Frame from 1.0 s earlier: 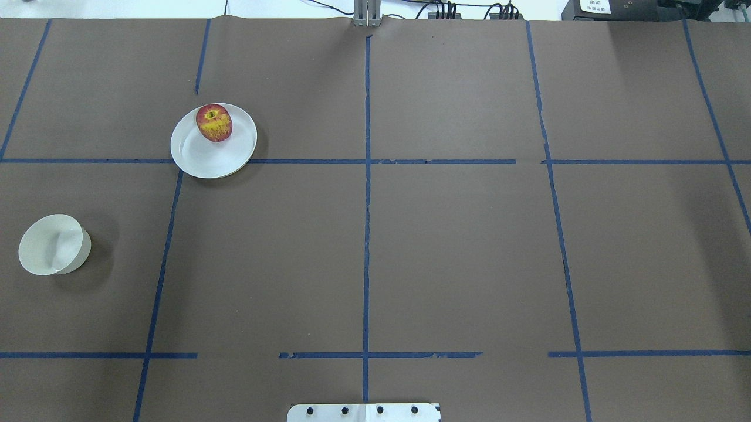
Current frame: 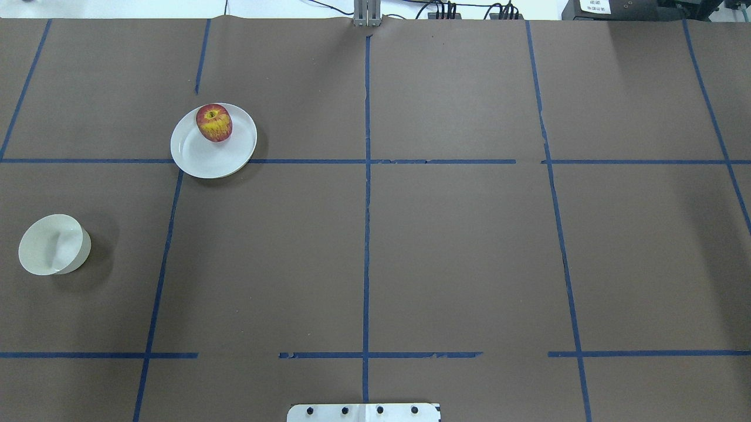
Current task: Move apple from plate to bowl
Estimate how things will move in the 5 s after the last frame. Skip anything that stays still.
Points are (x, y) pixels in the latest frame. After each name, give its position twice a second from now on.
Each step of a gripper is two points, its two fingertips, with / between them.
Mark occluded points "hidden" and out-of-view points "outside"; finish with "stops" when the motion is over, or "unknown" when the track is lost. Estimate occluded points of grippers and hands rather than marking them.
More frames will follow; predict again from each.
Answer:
red and yellow apple: (214, 122) (214, 122) (214, 122) (214, 122) (214, 122) (214, 122) (215, 123) (201, 116) (167, 104) (78, 131) (9, 179)
robot's left gripper: outside outside (52, 85)/(99, 90) (147, 95)/(190, 93) (184, 108)/(226, 106) (195, 118)/(235, 116) (199, 127)/(237, 125) (197, 117)/(227, 115) (162, 101)/(195, 100) (63, 130)/(102, 132) outside/(3, 185)

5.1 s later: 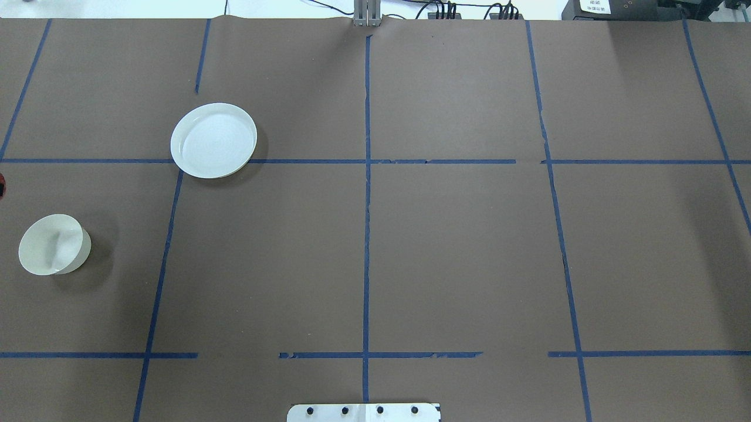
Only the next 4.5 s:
red and yellow apple: (0, 185) (15, 217) (41, 236) (48, 240) (55, 236) stops
robot's left gripper: outside/(0, 190) outside/(34, 222) (27, 242)/(61, 240) (28, 245)/(63, 243) (23, 246)/(67, 243) outside/(25, 229) outside outside stops

